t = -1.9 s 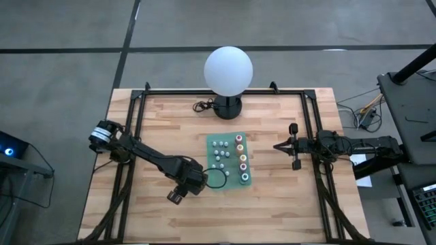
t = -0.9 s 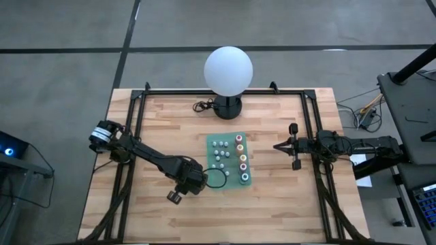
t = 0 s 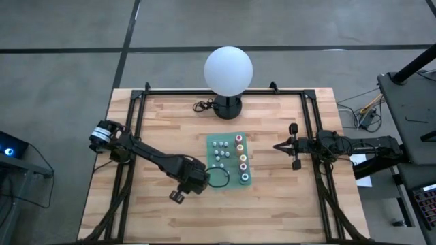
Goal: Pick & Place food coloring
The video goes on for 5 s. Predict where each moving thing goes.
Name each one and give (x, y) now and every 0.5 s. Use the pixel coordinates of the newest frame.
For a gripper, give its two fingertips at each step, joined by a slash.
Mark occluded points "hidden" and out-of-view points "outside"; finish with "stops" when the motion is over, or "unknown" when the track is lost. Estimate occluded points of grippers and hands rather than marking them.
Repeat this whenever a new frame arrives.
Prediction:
robot's left gripper: (195, 188)/(194, 189) (204, 181)/(203, 182) (216, 175)/(215, 177) (224, 175)/(223, 176) (224, 175)/(223, 177) (222, 175)/(221, 177) (223, 175)/(222, 177) (223, 173)/(221, 177) (225, 171)/(223, 176) (225, 173)/(225, 173) (228, 172)/(228, 172)

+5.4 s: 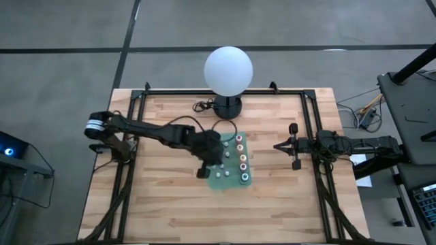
robot's left gripper: (223, 164)/(223, 164) (227, 149)/(227, 149) (229, 147)/(229, 147) (232, 140)/(232, 140) (227, 137)/(227, 137) (212, 137)/(212, 137) (187, 135)/(187, 135) (169, 138)/(169, 138) (163, 139)/(163, 139) (163, 148)/(163, 148) (165, 151)/(165, 151)

